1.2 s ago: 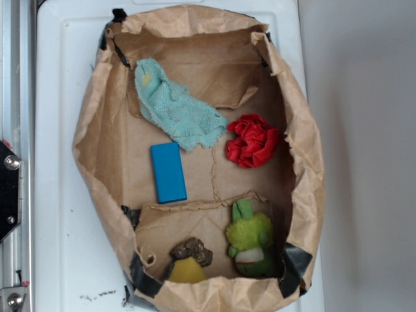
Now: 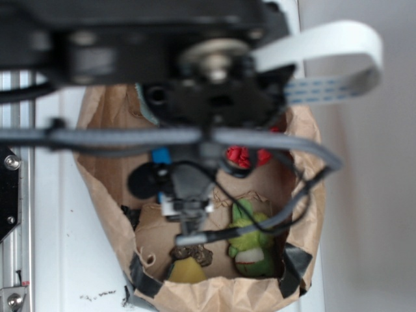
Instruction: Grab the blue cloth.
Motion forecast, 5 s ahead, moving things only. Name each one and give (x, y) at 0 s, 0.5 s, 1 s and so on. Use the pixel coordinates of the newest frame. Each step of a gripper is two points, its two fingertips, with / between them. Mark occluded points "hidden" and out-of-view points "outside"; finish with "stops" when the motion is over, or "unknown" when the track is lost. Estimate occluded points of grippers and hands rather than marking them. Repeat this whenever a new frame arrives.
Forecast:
light blue cloth: (178, 109) (178, 109) (178, 109) (178, 109) (178, 109) (178, 109) (172, 111) (158, 117) (150, 125) (170, 130) (191, 135)
black robot gripper: (170, 143)/(250, 143) (180, 121)/(256, 121) (182, 117)/(257, 117) (190, 118)/(260, 117) (206, 120)/(270, 117) (220, 121)/(281, 118) (195, 118)/(256, 118) (153, 120)/(213, 124) (129, 127)/(183, 133) (156, 128)/(207, 131) (183, 128)/(230, 130)

